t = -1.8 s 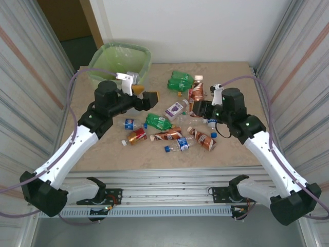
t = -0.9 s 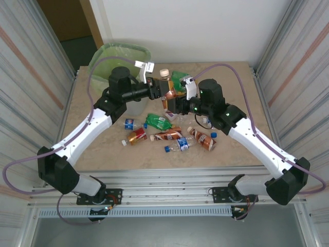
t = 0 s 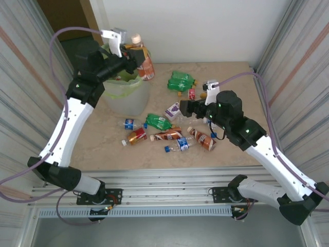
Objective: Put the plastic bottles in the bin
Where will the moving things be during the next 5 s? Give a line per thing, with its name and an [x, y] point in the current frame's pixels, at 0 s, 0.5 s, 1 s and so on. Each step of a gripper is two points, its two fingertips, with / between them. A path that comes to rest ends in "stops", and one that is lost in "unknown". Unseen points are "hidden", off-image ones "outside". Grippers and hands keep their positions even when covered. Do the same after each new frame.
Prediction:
brown coffee bottle: [142, 58] [119, 57] [116, 66] [114, 73] hidden hidden hidden hidden hidden hidden hidden
robot's left gripper: [140, 47]/[145, 50] [116, 46]/[123, 47] [114, 60]/[120, 62] [113, 67]/[119, 68] [111, 75]/[120, 77] [110, 70]/[123, 73] [114, 66]/[131, 71] [118, 80]/[136, 85] stops
robot's right gripper: [182, 100]/[200, 95] [195, 99]/[214, 99] [198, 99]/[217, 101] [200, 101]/[218, 103] [203, 101]/[221, 105] [226, 105]/[244, 113] [244, 111]/[259, 124] [240, 116]/[254, 128] [236, 119]/[249, 130] [231, 124]/[244, 133] [233, 124]/[241, 129]

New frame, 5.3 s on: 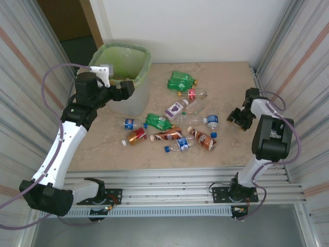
clear bottle with blue-white cap: [239, 125] [214, 109] [190, 93] [182, 91] [175, 90] [161, 78] [142, 59] [127, 58] [119, 68] [119, 76] hidden
robot's left gripper: [114, 82]/[132, 83] [121, 80]/[136, 81] [153, 78]/[164, 83] [171, 81]/[177, 86] [174, 80]/[178, 83] [173, 79]/[177, 82] [146, 51]/[153, 55] [118, 40]/[129, 43] [116, 59]/[126, 61] [113, 67]/[126, 69] [112, 61]/[126, 62]
robot's right gripper: [230, 122]/[238, 127] [214, 99]/[223, 101] [183, 98]/[191, 95] [169, 97]/[176, 92] [165, 97]/[172, 92] [162, 99]/[175, 90] [175, 99]/[192, 90] [185, 100]/[205, 95] [188, 99]/[208, 96] [191, 99]/[210, 98] [197, 99]/[217, 100]

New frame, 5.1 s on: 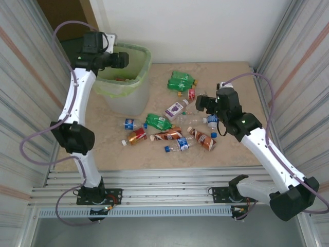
blue-label water bottle: [212, 123] [212, 123] [212, 123] [214, 123] [217, 122] [219, 120] [212, 112] [197, 101] [186, 95] [180, 92] [179, 91]
robot's left gripper: [111, 57]/[126, 58] [112, 65]/[128, 66] [125, 80]/[141, 84] [125, 82]/[141, 85] [125, 82]/[141, 85] [125, 83]/[141, 85] [126, 81]/[142, 84] [150, 80]/[162, 87] [178, 83]/[186, 90] [183, 84]/[187, 88] [183, 84]/[186, 88]
robot's right gripper: [202, 99]/[221, 102] [215, 109]/[232, 118] [209, 123]/[225, 129] [208, 123]/[220, 127] [210, 124]/[221, 129] [212, 125]/[221, 128] [213, 108]/[222, 111] [190, 102]/[199, 100] [178, 98]/[185, 94] [172, 99]/[179, 94] [170, 101]/[182, 93]

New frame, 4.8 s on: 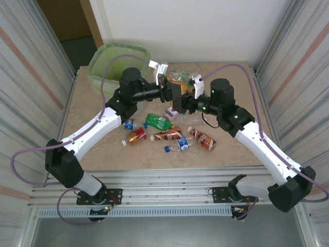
blue-label water bottle: [179, 91] [174, 88] [153, 71] [133, 53] [132, 61] [132, 69] [131, 74] hidden hidden hidden hidden
robot's left gripper: [183, 83]/[186, 87] [179, 83]/[183, 88] [154, 60]/[161, 65] [129, 42]/[138, 45] [124, 49]/[133, 52] [126, 63]/[134, 65] [123, 63]/[138, 66] [115, 57]/[133, 61] [116, 78]/[134, 81] stops
robot's right gripper: [171, 99]/[180, 92] [173, 102]/[187, 93] [189, 99]/[207, 93] [212, 99]/[231, 103] [219, 110]/[236, 119] [215, 117]/[232, 126] [211, 119]/[229, 125] [207, 125]/[225, 130] [201, 135]/[218, 137] [199, 140]/[215, 141] [202, 143]/[217, 143]

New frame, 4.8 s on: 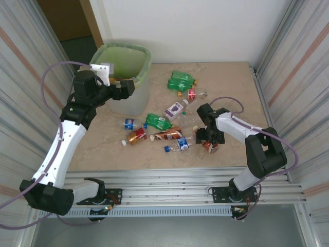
brown coffee bottle: [206, 140] [210, 140] [212, 140] [214, 132] [209, 106] [195, 93] [187, 89] [184, 87] [182, 88] [177, 85] [157, 69]
robot's left gripper: [115, 80]/[133, 82] [115, 79]/[133, 81] [115, 79]/[132, 80] [115, 79]/[132, 79] [135, 78]/[151, 82] [170, 80]/[179, 86] [184, 82]/[188, 87] [185, 82]/[188, 85] [186, 82]/[189, 84] [182, 81]/[185, 83] [157, 59]/[162, 62]
robot's right gripper: [201, 142]/[216, 142] [205, 143]/[219, 144] [207, 146]/[219, 147] [209, 139]/[219, 140] [202, 112]/[211, 112] [185, 101]/[194, 99] [177, 97]/[186, 95] [176, 96]/[184, 94] [174, 98]/[182, 95] [174, 99]/[191, 92] [186, 101]/[205, 96]

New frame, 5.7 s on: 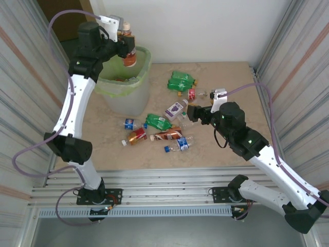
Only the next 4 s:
brown coffee bottle: [128, 45] [130, 60] [133, 67] hidden hidden hidden hidden hidden hidden
robot's left gripper: [127, 36]/[133, 38] [130, 51]/[136, 53] [134, 61]/[139, 63] [131, 61]/[143, 64] [123, 52]/[139, 56] [121, 57]/[139, 63] [120, 94]/[139, 104] [120, 121]/[138, 130] [124, 129]/[141, 137]
robot's right gripper: [191, 104]/[211, 101] [193, 104]/[213, 103] [196, 104]/[215, 104] [197, 104]/[216, 105] [197, 105]/[217, 106] [199, 106]/[218, 107] [202, 108]/[221, 110] [206, 109]/[225, 113] [211, 115]/[230, 121]

